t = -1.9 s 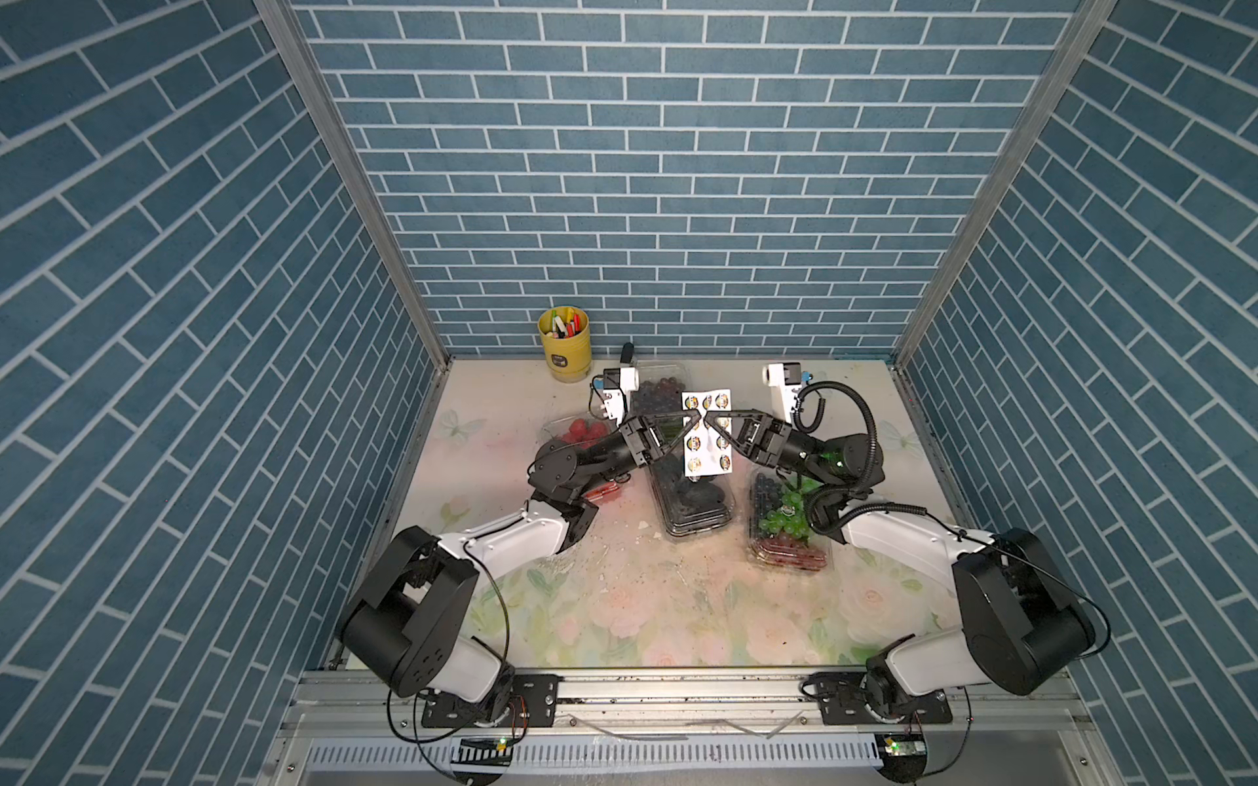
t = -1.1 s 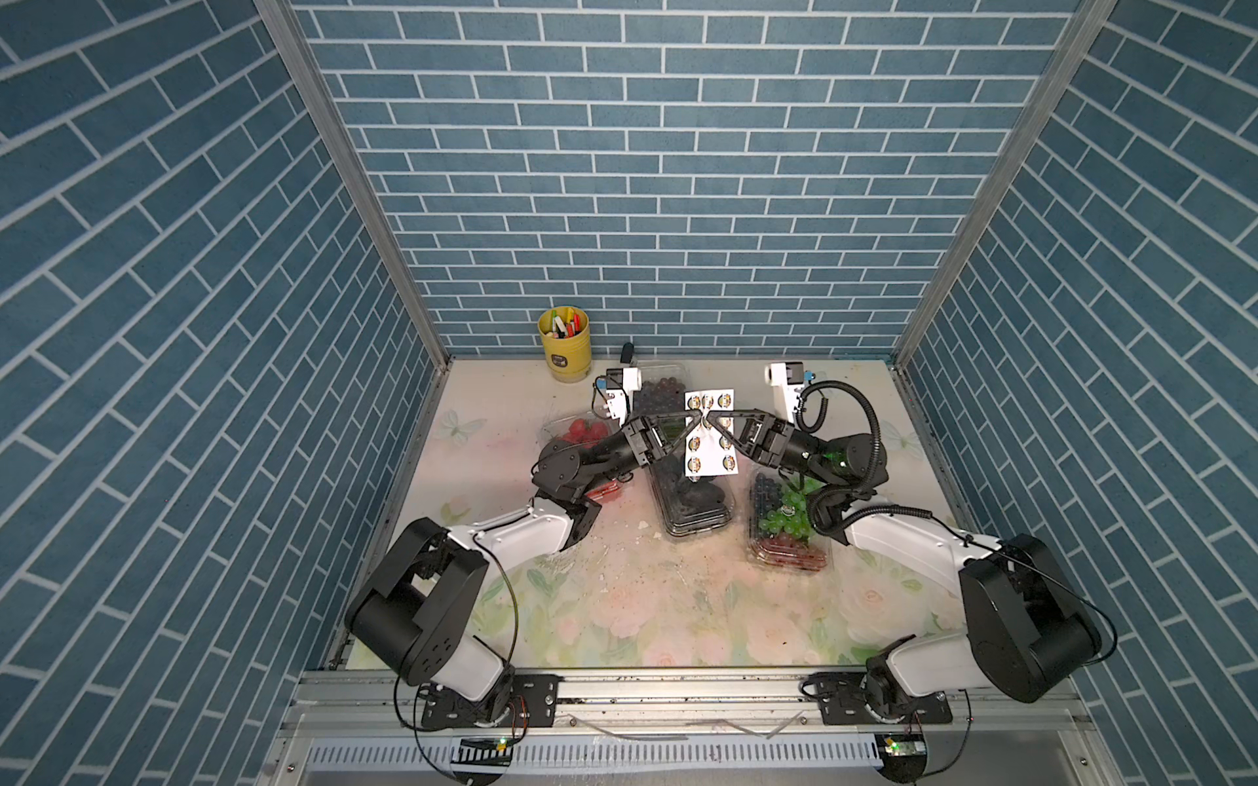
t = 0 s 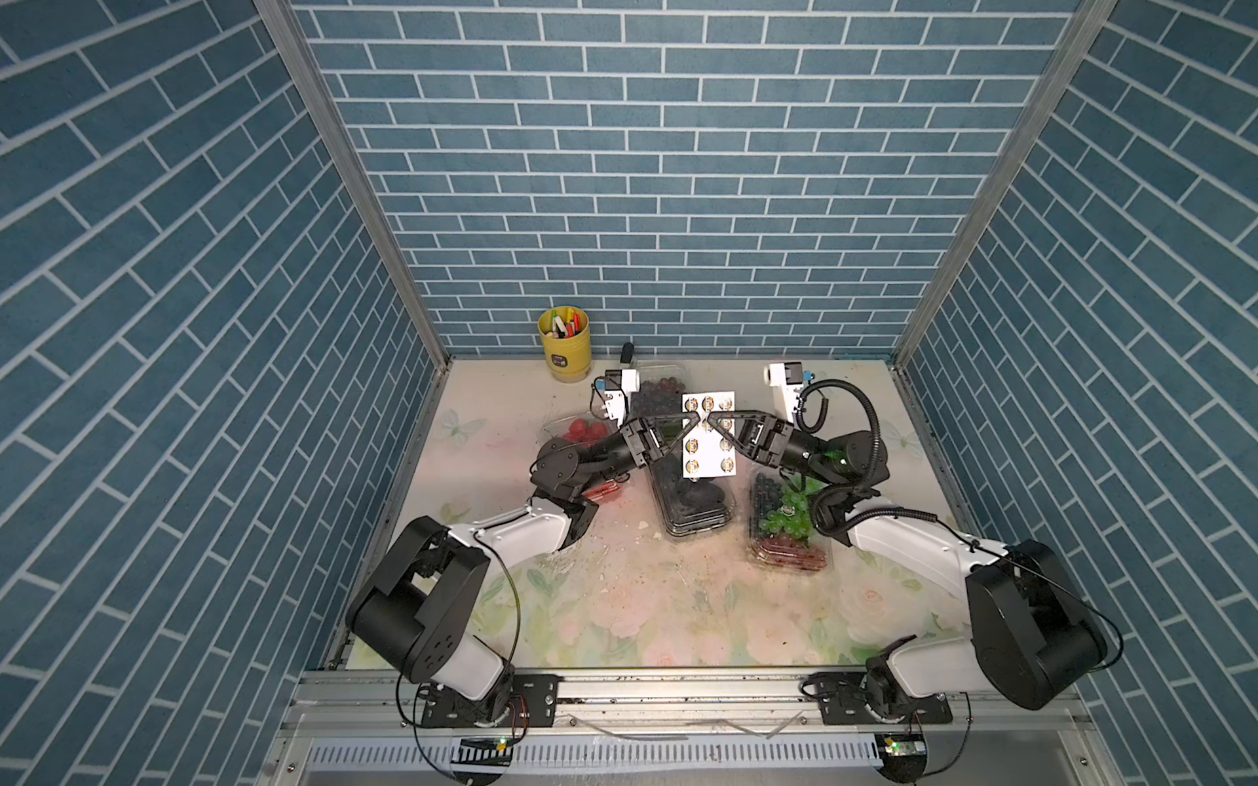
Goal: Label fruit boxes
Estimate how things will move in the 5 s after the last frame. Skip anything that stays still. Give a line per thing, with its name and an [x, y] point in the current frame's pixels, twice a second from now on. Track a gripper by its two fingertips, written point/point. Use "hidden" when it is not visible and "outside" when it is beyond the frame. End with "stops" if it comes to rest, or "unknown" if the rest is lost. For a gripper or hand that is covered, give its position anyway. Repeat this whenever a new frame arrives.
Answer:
white sticker sheet: [708, 434] [686, 428] [683, 436] [681, 440] [680, 444] [680, 444] [680, 444] [679, 445] [659, 442] [623, 442] [600, 453]
small round sticker: [708, 422] [686, 419] [683, 426] [681, 431] [680, 434] [682, 433] [683, 433] [689, 432] [705, 431] [712, 430] hidden
small round sticker: [708, 403] [686, 397] [683, 405] [681, 410] [680, 415] [681, 415] [682, 415] [681, 416] [659, 413] [623, 412] [599, 424]
left gripper: [698, 415]/[698, 419] [676, 409]/[676, 413] [675, 416]/[675, 420] [676, 421]/[676, 425] [676, 424]/[676, 428] [676, 424]/[676, 428] [676, 424]/[676, 428] [675, 426]/[675, 430] [653, 422]/[653, 426] [618, 423]/[618, 427] [595, 435]/[595, 439]
right gripper: [710, 413]/[710, 419] [743, 417]/[741, 422] [717, 420]/[716, 426] [696, 421]/[696, 429] [680, 423]/[680, 430] [682, 424]/[682, 431] [683, 426]/[683, 432] [689, 427]/[689, 432] [706, 427]/[706, 432] [706, 419]/[706, 424] [689, 403]/[689, 407]

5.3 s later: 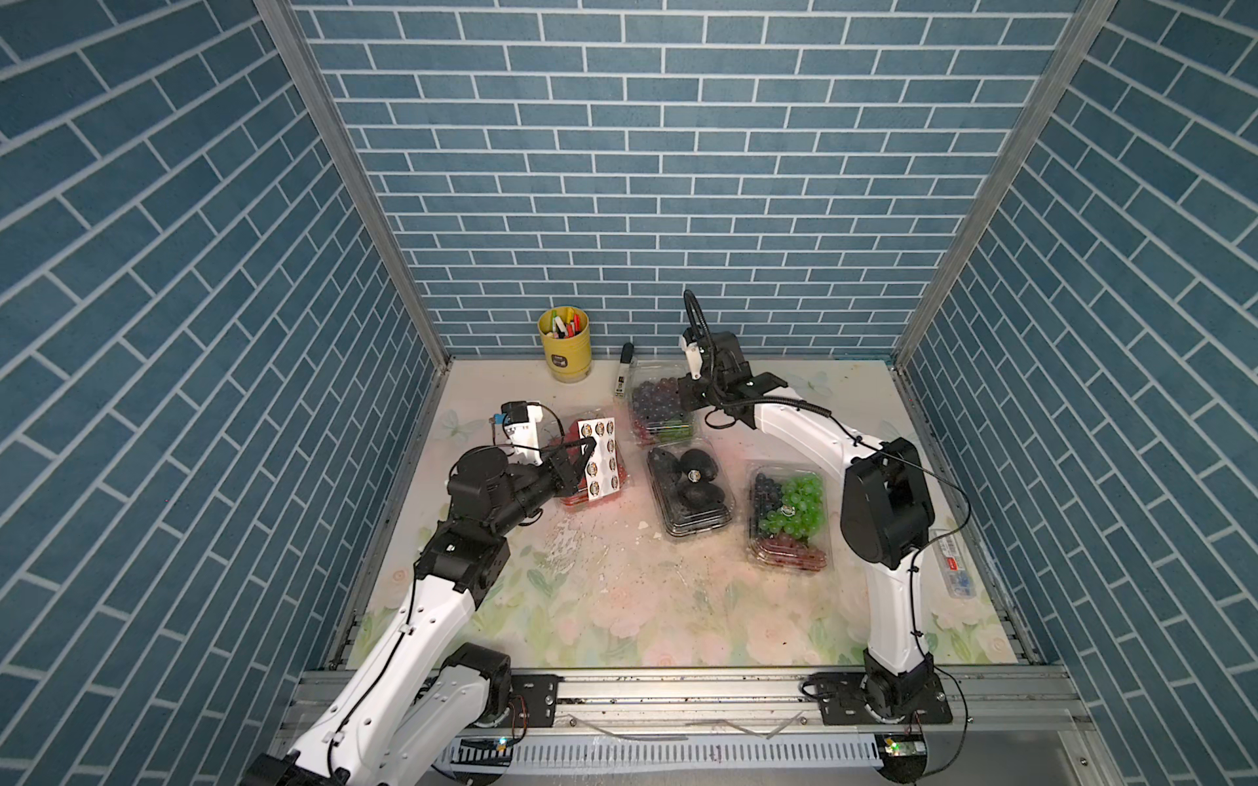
white sticker sheet: [600, 458] [593, 457] [592, 456] [592, 456] [592, 456] [592, 455] [591, 454] [590, 454] [590, 454] [592, 454] [628, 448]
small round sticker: [598, 428] [591, 428] [588, 428] [588, 428] [588, 428] [588, 427] [587, 426] [586, 426] [586, 426] [588, 424] [624, 418]
left gripper: [594, 438]/[594, 442] [589, 438]/[589, 442] [586, 438]/[586, 442] [586, 438]/[586, 442] [586, 438]/[586, 442] [586, 437]/[586, 441] [585, 436]/[585, 440] [584, 436]/[584, 440] [584, 436]/[584, 440] [586, 434]/[586, 438] [620, 428]/[620, 432]
right gripper: [678, 395]/[678, 399] [667, 387]/[667, 391] [660, 390]/[660, 394] [658, 393]/[658, 397] [653, 395]/[653, 399] [650, 392]/[650, 396] [655, 383]/[655, 388] [656, 384]/[656, 390] [649, 391]/[649, 397] [661, 393]/[661, 399] [698, 392]/[696, 398]

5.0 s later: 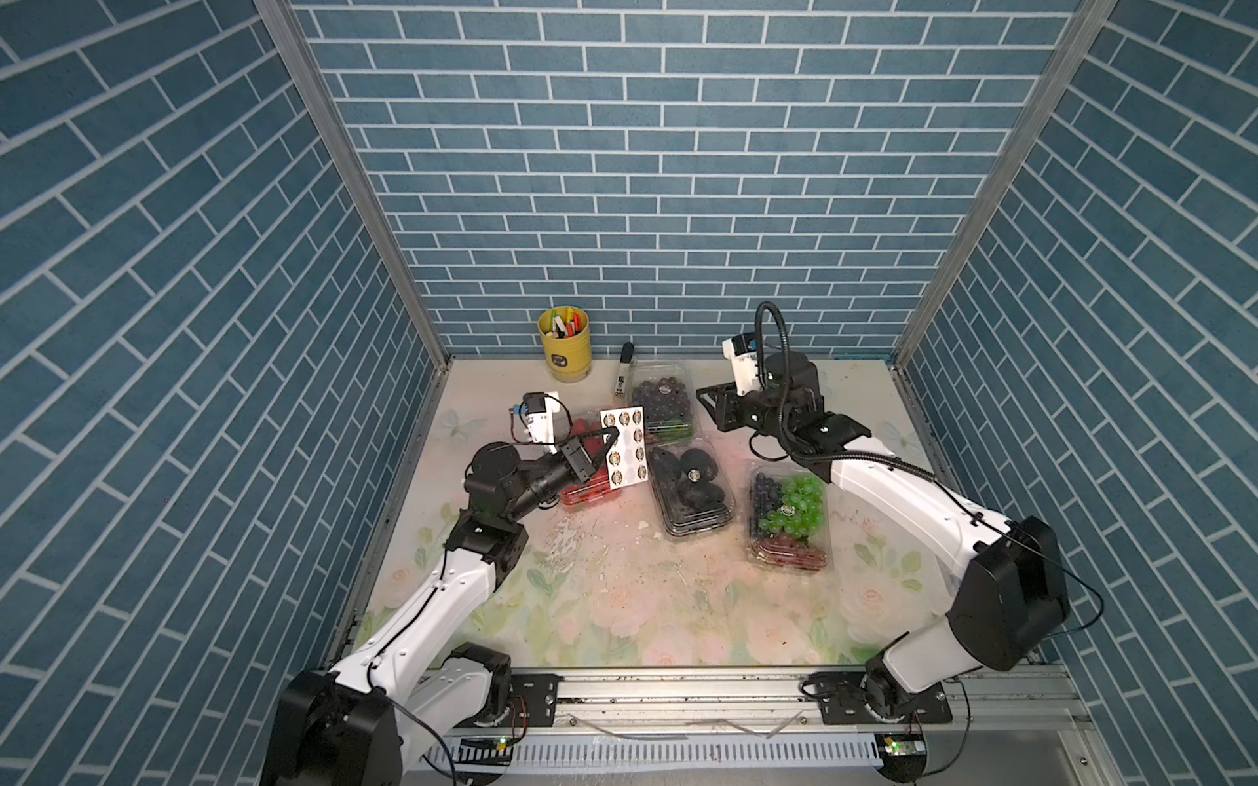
white sticker sheet: [625, 448] [663, 448] [687, 448] stops
small round sticker: [621, 419] [662, 417] [689, 417] stops
left gripper: [617, 428]/[617, 432] [655, 427]/[655, 431] [680, 426]/[680, 430] [678, 426]/[678, 430] [678, 426]/[678, 430] [676, 420]/[676, 424] stops

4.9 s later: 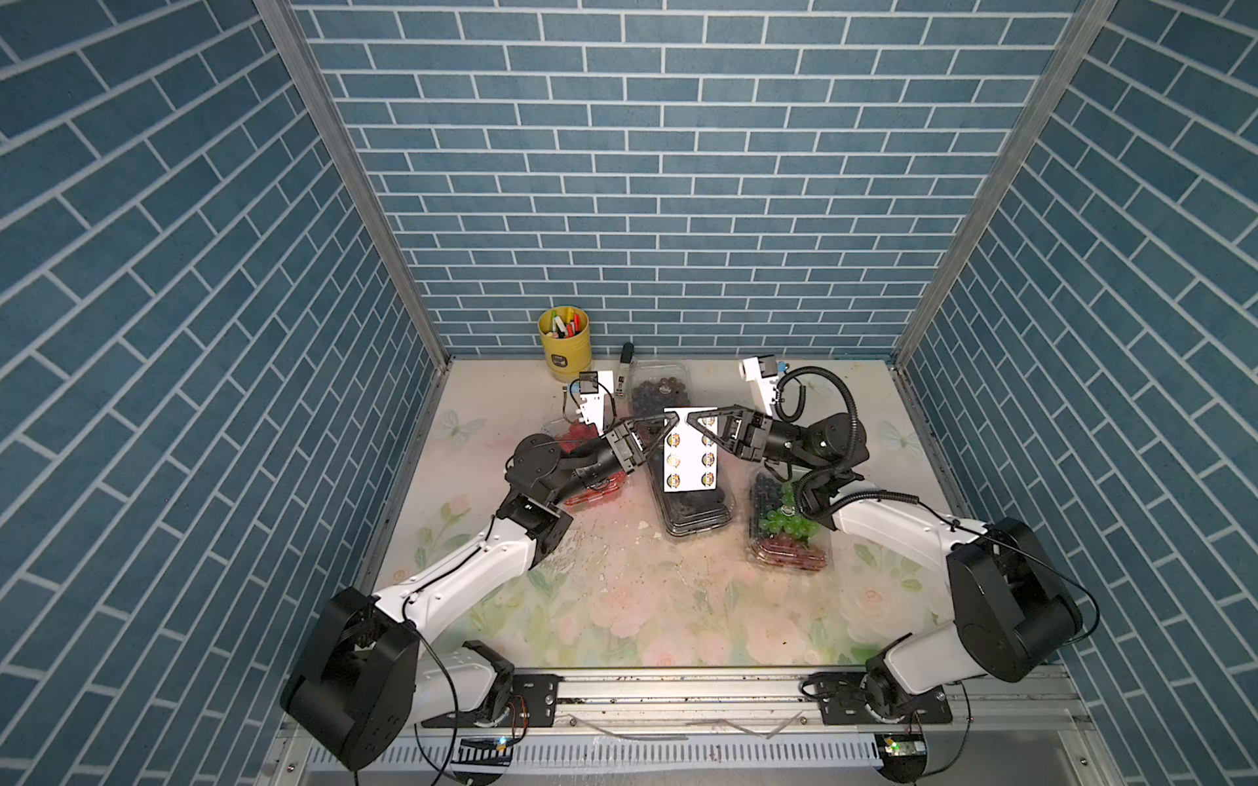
right gripper: [690, 413]/[688, 419] [689, 415]/[688, 421] [687, 415]/[687, 419] [686, 413]/[686, 418] [686, 411]/[686, 417] [686, 411]/[686, 417] [688, 410]/[687, 416] [688, 410]/[687, 416] [685, 412]/[685, 417] [698, 411]/[696, 417] [721, 409]/[717, 418]

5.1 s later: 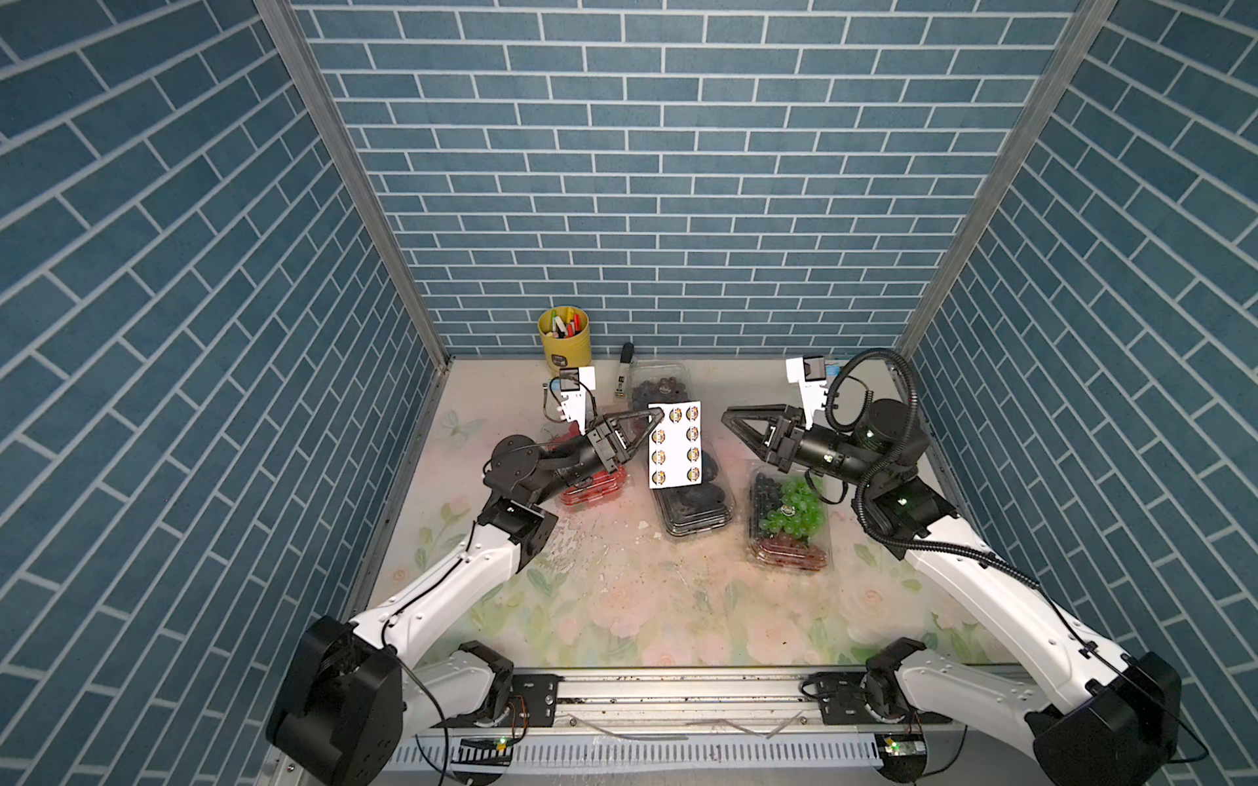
white sticker sheet: [674, 446] [670, 452] [666, 452] [663, 452] [658, 452] [657, 452] [662, 453] [664, 454] [660, 454] [657, 455] [641, 456]
left gripper: [662, 411]/[662, 415] [658, 419]/[658, 422] [658, 419]/[658, 422] [658, 419]/[658, 422] [658, 419]/[658, 422] [658, 419]/[658, 422] [658, 420]/[658, 424] [658, 421]/[658, 424] [658, 421]/[658, 424] [653, 421]/[653, 424] [635, 422]/[635, 426]
right gripper: [725, 409]/[721, 419] [686, 413]/[682, 422] [668, 419]/[664, 426] [663, 419]/[661, 426] [662, 419]/[660, 425] [664, 419]/[664, 424] [669, 419]/[667, 426] [668, 421]/[664, 428] [664, 422]/[663, 428] [671, 419]/[671, 424] [688, 407]/[688, 413]

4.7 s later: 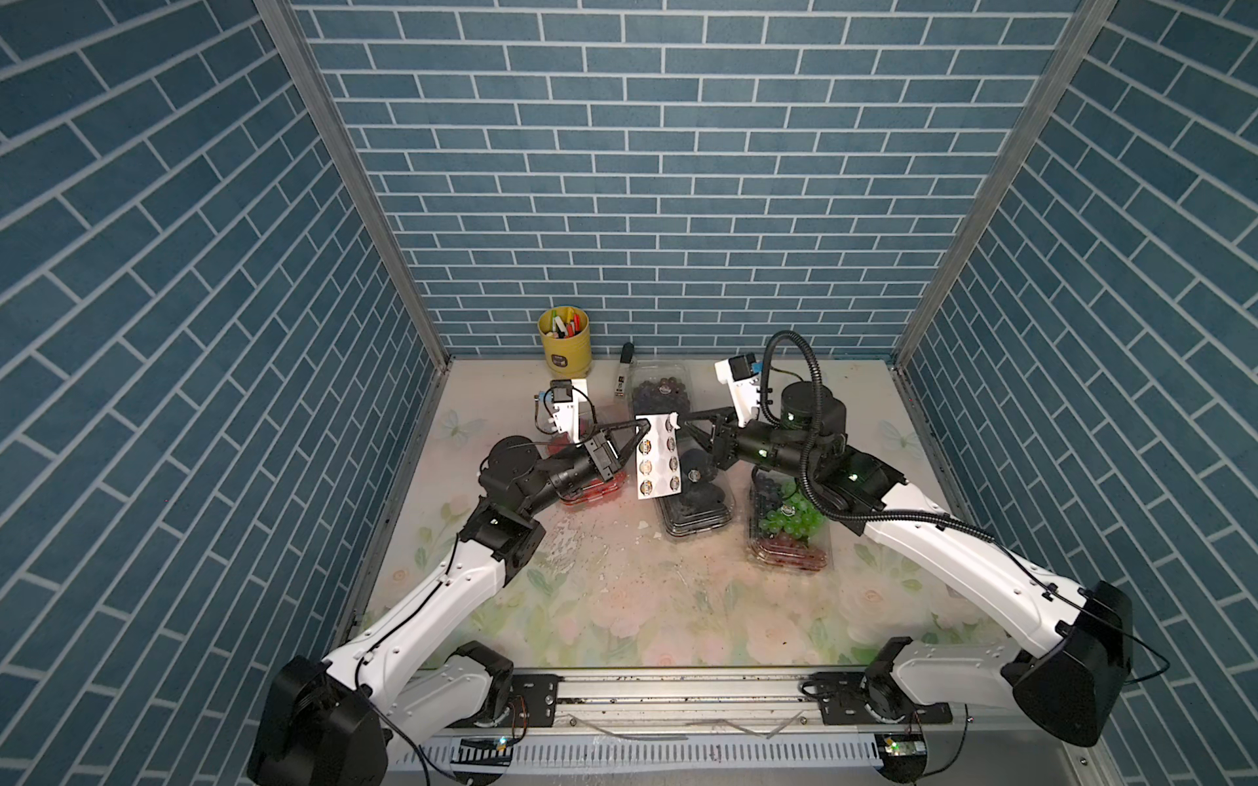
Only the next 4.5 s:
white sticker sheet: [657, 456] [616, 461] [556, 480] [521, 500] stops
left gripper: [649, 421]/[649, 424] [609, 429]/[609, 433] [547, 448]/[548, 452] [511, 466]/[513, 470] stops
right gripper: [676, 417]/[676, 422] [680, 409]/[680, 414] [648, 411]/[648, 415] [605, 415]/[605, 419] [586, 430]/[586, 434] [582, 444]/[582, 448] [579, 447]/[579, 451] [575, 451]/[575, 455] [576, 447]/[577, 452] [581, 437]/[583, 443]

